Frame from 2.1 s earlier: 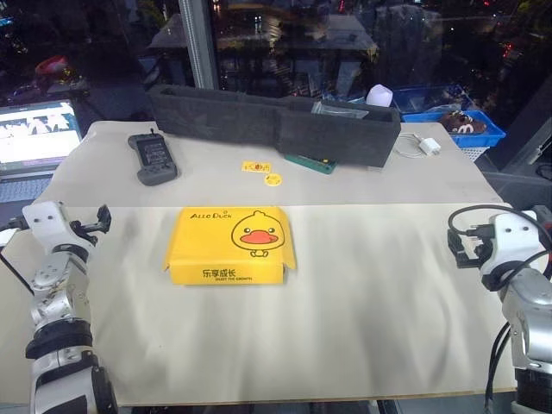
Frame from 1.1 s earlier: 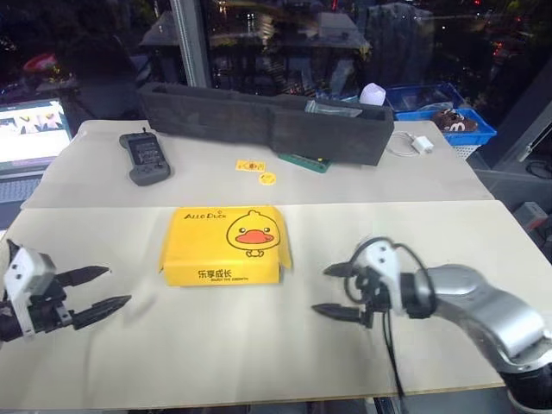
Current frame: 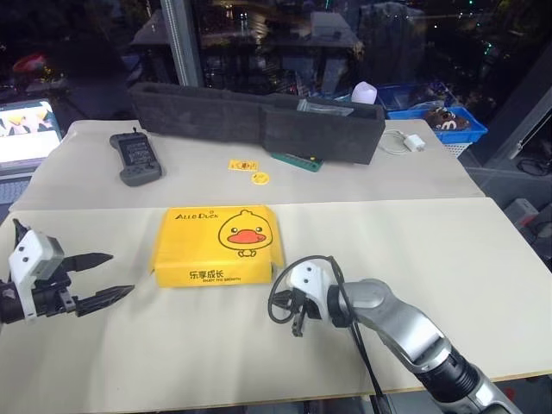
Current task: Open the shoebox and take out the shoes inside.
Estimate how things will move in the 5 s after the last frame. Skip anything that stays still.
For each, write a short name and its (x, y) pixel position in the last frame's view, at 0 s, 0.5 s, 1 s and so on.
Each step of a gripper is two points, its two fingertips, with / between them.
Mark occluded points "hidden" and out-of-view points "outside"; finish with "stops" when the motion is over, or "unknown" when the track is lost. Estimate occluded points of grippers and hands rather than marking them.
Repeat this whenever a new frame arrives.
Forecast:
yellow-lidded duck shoebox: (217, 247) (213, 247) (208, 246) (200, 231) (193, 222) (196, 236) (196, 236) (196, 236) (196, 235) (198, 230) (200, 225)
green shoe with white sole: hidden hidden hidden hidden (199, 252) (195, 253) (196, 252) (196, 252) (196, 250) (198, 243) (199, 235)
green shoe with white sole: hidden hidden hidden hidden (203, 233) (199, 234) (200, 234) (200, 234) (201, 232) (203, 224) (205, 216)
left gripper: (135, 286)/(114, 256) (138, 283)/(117, 254) (141, 281)/(120, 252) (140, 285)/(119, 257) (142, 287)/(119, 258) (145, 289)/(123, 260) (152, 290)/(131, 261) stops
right gripper: (268, 300)/(271, 296) (267, 284)/(269, 279) (257, 271)/(258, 265) (228, 203)/(229, 198) (193, 152)/(196, 146) (203, 192)/(207, 183) (196, 237)/(202, 221) (195, 256)/(201, 237) (198, 256)/(203, 237) (199, 252)/(203, 232) (200, 248)/(203, 227)

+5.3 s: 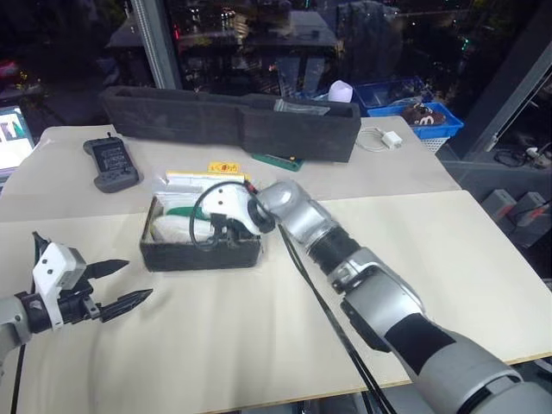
yellow-lidded duck shoebox: (201, 223) (210, 229) (216, 229) (217, 233) (224, 234) stops
green shoe with white sole: (200, 230) (215, 243) (218, 236) (208, 203) (301, 152) (355, 181) (356, 203) (358, 224) stops
green shoe with white sole: (206, 211) (209, 220) (215, 221) (216, 225) (223, 225) stops
left gripper: (154, 290)/(130, 262) (154, 289)/(131, 261) (154, 290)/(130, 262) (156, 289)/(132, 261) (158, 286)/(136, 258) (161, 285)/(139, 258) (163, 283)/(141, 256) (164, 280)/(143, 254) (164, 281)/(143, 254) (161, 284)/(140, 257) (159, 287)/(136, 260)
right gripper: (200, 245)/(203, 224) (218, 258)/(215, 239) (224, 247)/(222, 229) (213, 215)/(226, 192) (304, 171)/(316, 153) (349, 200)/(362, 180) (348, 227)/(364, 199) (348, 254)/(366, 218) (262, 252)/(270, 215) (231, 250)/(231, 211) (235, 241)/(232, 204)

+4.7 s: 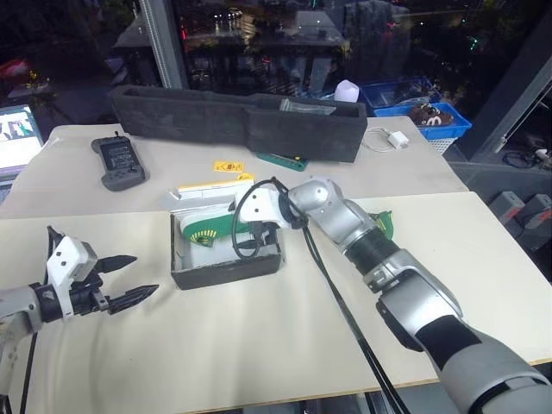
yellow-lidded duck shoebox: (223, 234) (223, 234) (223, 234) (221, 235) (211, 234) (205, 228) (207, 229) (210, 235) (213, 235) (213, 235) (220, 235)
green shoe with white sole: (223, 224) (222, 225) (221, 231) (220, 241) (209, 231) (216, 222) (226, 213) (244, 200) (317, 201) (338, 253) (354, 254)
left gripper: (160, 285)/(137, 258) (158, 287)/(135, 260) (155, 287)/(132, 259) (155, 286)/(132, 258) (153, 285)/(132, 256) (154, 283)/(132, 255) (144, 291)/(122, 261) (132, 301)/(112, 269) (153, 297)/(135, 265) (162, 294)/(145, 263) (162, 296)/(145, 265)
right gripper: (233, 247)/(229, 208) (238, 241)/(235, 204) (242, 239)/(241, 211) (237, 237)/(238, 222) (232, 224)/(234, 208) (239, 220)/(238, 202) (249, 212)/(249, 194) (270, 197)/(275, 180) (344, 207)/(353, 193) (356, 259)/(361, 254) (367, 266)/(374, 260)

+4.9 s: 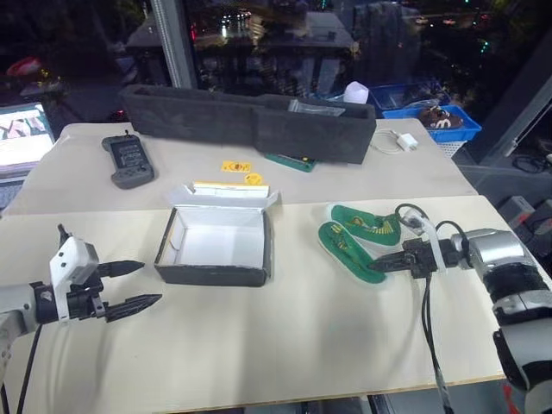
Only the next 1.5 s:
yellow-lidded duck shoebox: (217, 235) (223, 235) (226, 235) (229, 235)
green shoe with white sole: (364, 226) (369, 228) (372, 229) (376, 229)
green shoe with white sole: (354, 254) (359, 255) (365, 257) (371, 258)
left gripper: (162, 295)/(145, 264) (152, 285)/(126, 262) (138, 271)/(103, 259) (125, 257)/(80, 255)
right gripper: (367, 267)/(373, 260) (390, 248)/(405, 242) (417, 227)/(444, 220) (445, 205)/(483, 198)

